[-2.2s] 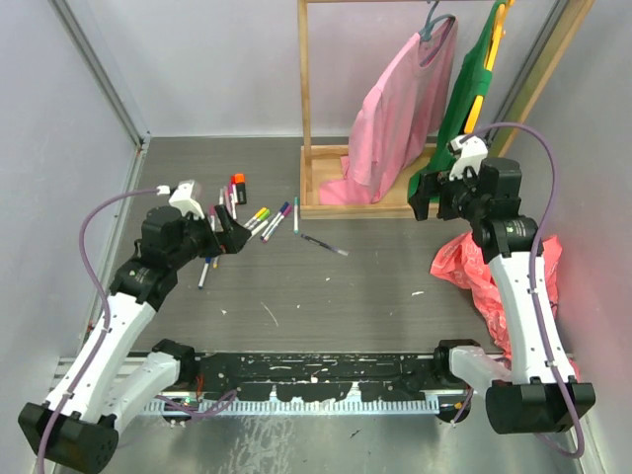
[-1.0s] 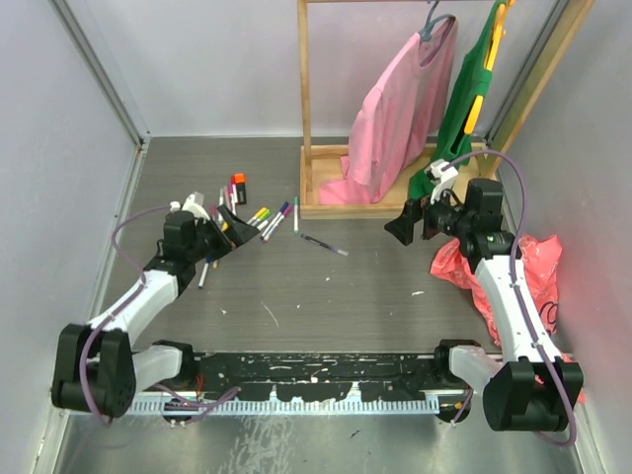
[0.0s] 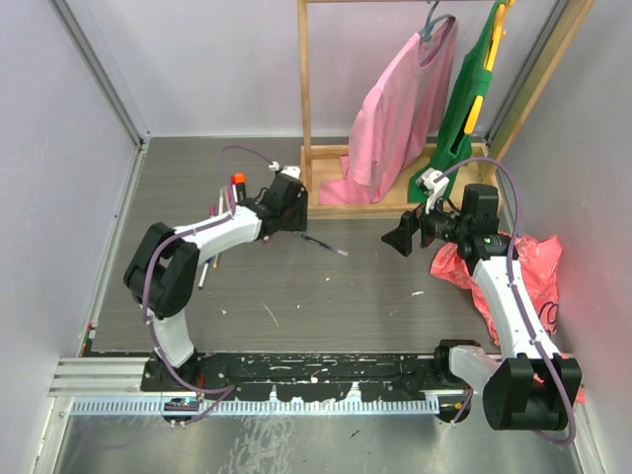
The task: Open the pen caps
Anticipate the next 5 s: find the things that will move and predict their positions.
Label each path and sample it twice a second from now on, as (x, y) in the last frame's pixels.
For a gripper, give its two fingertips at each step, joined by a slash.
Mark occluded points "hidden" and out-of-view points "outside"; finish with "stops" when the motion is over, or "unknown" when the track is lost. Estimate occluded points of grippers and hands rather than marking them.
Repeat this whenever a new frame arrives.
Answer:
white marker with teal end: (296, 216) (296, 216) (296, 216) (296, 216) hidden (307, 234) (337, 241) (347, 244) (349, 244) (350, 244) (351, 250)
teal marker cap: hidden hidden hidden hidden hidden (310, 213) (340, 219) (348, 222) (350, 223) (347, 223) (343, 230)
robot's left gripper: (286, 222)/(303, 223) (292, 223)/(301, 224) (293, 225)/(300, 226) (294, 227)/(296, 227) (285, 231)/(287, 231) (300, 245)/(302, 245) (338, 253)/(340, 253) (348, 257)/(349, 258) (349, 257)/(351, 258) (336, 263)/(354, 273) (304, 254)/(326, 274)
robot's right gripper: (384, 236)/(405, 217) (384, 236)/(405, 217) (384, 236)/(405, 217) (384, 236)/(405, 217) (375, 240)/(391, 224) (356, 242)/(367, 233) (347, 242)/(356, 232) (344, 245)/(349, 238) (344, 243)/(345, 242) (342, 243)/(344, 241) (344, 252)/(345, 249)

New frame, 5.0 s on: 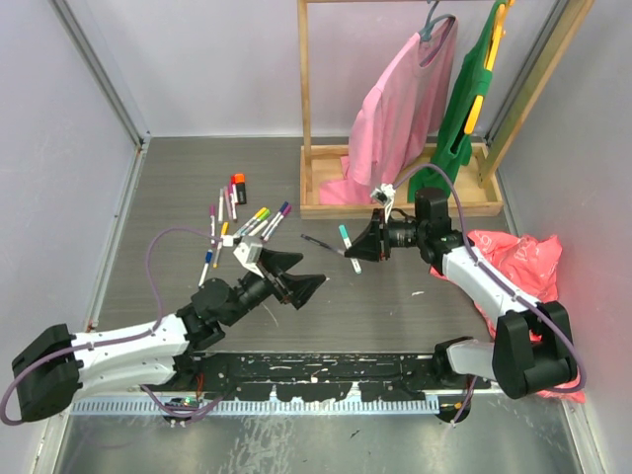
white marker with teal end: (351, 251) (354, 257) (352, 259) (351, 261) (351, 262) (351, 262) (346, 256) (349, 255) (362, 263) (372, 273) (359, 291)
teal marker cap: (343, 231) (344, 238) (342, 240) (341, 242) (341, 243) (341, 244) (333, 235) hidden hidden (277, 244) (282, 250)
robot's left gripper: (302, 254)/(324, 273) (293, 245)/(308, 253) (305, 241)/(316, 246) (319, 233)/(329, 236) (338, 236)/(344, 237) (343, 239)/(346, 239) (340, 235)/(341, 235) (274, 161)/(275, 161) (275, 209)/(276, 209) (276, 242)/(277, 241) (280, 249)/(282, 248)
robot's right gripper: (345, 253)/(346, 250) (347, 259)/(348, 256) (347, 261)/(348, 258) (345, 263)/(346, 260) (344, 264)/(345, 262) (343, 265)/(344, 262) (342, 264)/(342, 261) (338, 269)/(338, 267) (358, 262)/(360, 259) (368, 276)/(370, 272) (355, 297)/(357, 293)

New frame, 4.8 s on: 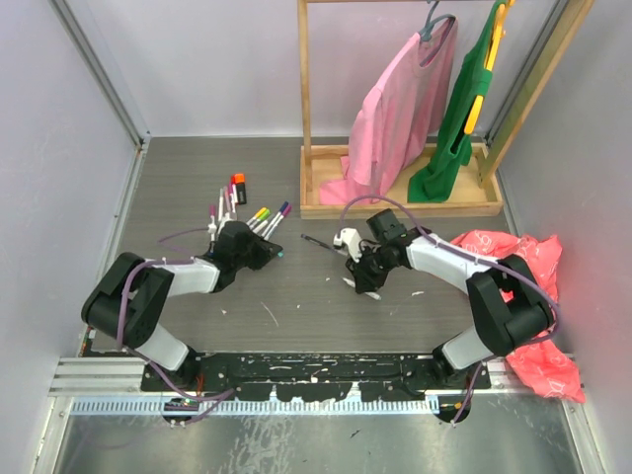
white marker with teal end: (362, 288) (353, 295) stops
teal marker cap: (279, 252) (288, 247) stops
robot's left gripper: (278, 251)/(279, 249) (285, 246)/(287, 244) (284, 247)/(289, 240) (279, 245)/(288, 236) (270, 252)/(290, 242) (272, 249)/(292, 247) (262, 234)/(282, 236) (265, 227)/(288, 232) (260, 229)/(286, 233) stops
robot's right gripper: (358, 291)/(359, 287) (349, 297)/(350, 294) (348, 295)/(350, 289) (346, 294)/(350, 285) (345, 275)/(349, 264) (332, 260)/(336, 246) (319, 257)/(323, 232) (325, 253)/(331, 230) (329, 247)/(339, 227) (322, 251)/(331, 237) (321, 249)/(327, 240)

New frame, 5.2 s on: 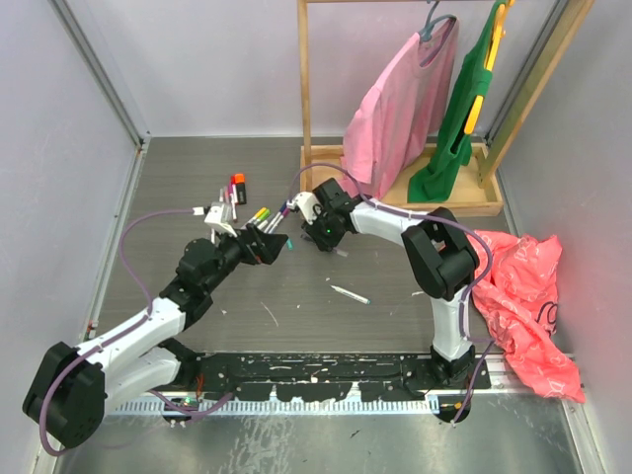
dark purple pen: (322, 244) (324, 245) (330, 227) (329, 228) (328, 229) (327, 229) (326, 230) (317, 234) (323, 251) (327, 273) hidden
clear pen cap: (342, 252) (343, 255) (349, 246) (345, 251) (344, 252) (343, 253) (342, 254) hidden (319, 286) (320, 297) (322, 310)
red plastic bag: (519, 304) (519, 304) (515, 303) (513, 301) (513, 302) (513, 302) (513, 302) (513, 302) (511, 299) stops
robot's left gripper: (260, 232)/(285, 235) (260, 237)/(280, 244) (276, 249)/(291, 260) (307, 243)/(325, 248) (323, 237)/(339, 239) (336, 242)/(346, 242) (344, 244)/(346, 244) (336, 254)/(337, 254) (323, 272)/(325, 273) (328, 300)/(329, 301) (332, 311)/(334, 311)
robot's right gripper: (321, 248)/(325, 243) (325, 246)/(326, 245) (329, 229)/(330, 228) (329, 230)/(329, 229) (328, 230)/(328, 230) (327, 231)/(327, 231) (327, 232)/(327, 231) (332, 244)/(333, 231) (352, 270)/(348, 241) (351, 295)/(340, 270) (342, 297)/(333, 280)

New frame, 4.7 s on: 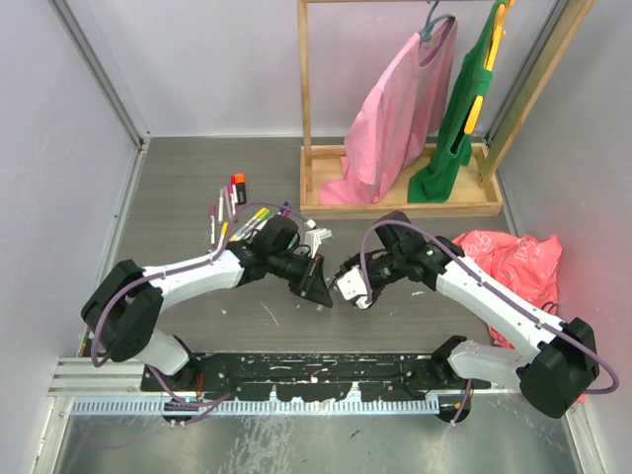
dark purple pen: (328, 283) hidden hidden (354, 293) (353, 280) (348, 263) (344, 256) (345, 257) (344, 253) (344, 253) (346, 258)
clear pen cap: (321, 305) (323, 315) (322, 315) (326, 308) (329, 285) (324, 260) (319, 249) hidden hidden hidden hidden
robot's left gripper: (330, 304)/(331, 305) (334, 314)/(335, 315) (330, 315)/(333, 318) (320, 300)/(330, 312) (302, 267)/(317, 285) (310, 253)/(323, 259) (318, 248)/(329, 248) (321, 242)/(325, 241) (322, 237)/(323, 236) (322, 233)/(323, 233) (325, 237)/(327, 237)
robot's right gripper: (345, 295)/(335, 276) (339, 299)/(333, 290) (339, 298)/(337, 296) (343, 295)/(341, 293) (348, 282)/(347, 279) (342, 265)/(343, 261) (336, 259)/(337, 256) (336, 260)/(337, 257) (335, 266)/(338, 252) (335, 271)/(339, 254) (336, 272)/(339, 258)

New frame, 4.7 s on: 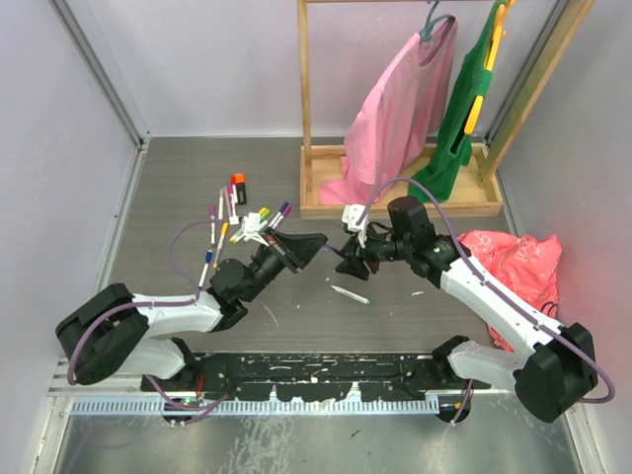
dark purple pen: (345, 257) (347, 260) (343, 261) (341, 262) (356, 259) (363, 262) (364, 265) (362, 270) (359, 277) stops
clear pen cap: hidden hidden hidden (255, 192) (256, 232) (261, 251) (267, 258) (270, 261) (271, 262) (272, 263) (277, 262)
robot's left gripper: (324, 235)/(325, 236) (325, 238)/(327, 239) (316, 228)/(318, 229) (249, 182)/(251, 182) (251, 231)/(252, 230) (260, 245)/(262, 244) (267, 250)/(268, 250) (270, 252)/(271, 252) (270, 253)/(272, 252) stops
robot's right gripper: (336, 269)/(340, 253) (336, 271)/(338, 260) (331, 257)/(332, 255) (335, 270)/(336, 268) (357, 266)/(358, 263) (362, 267)/(364, 265) (363, 269)/(365, 267) (359, 277)/(361, 275) (358, 284)/(359, 281) stops

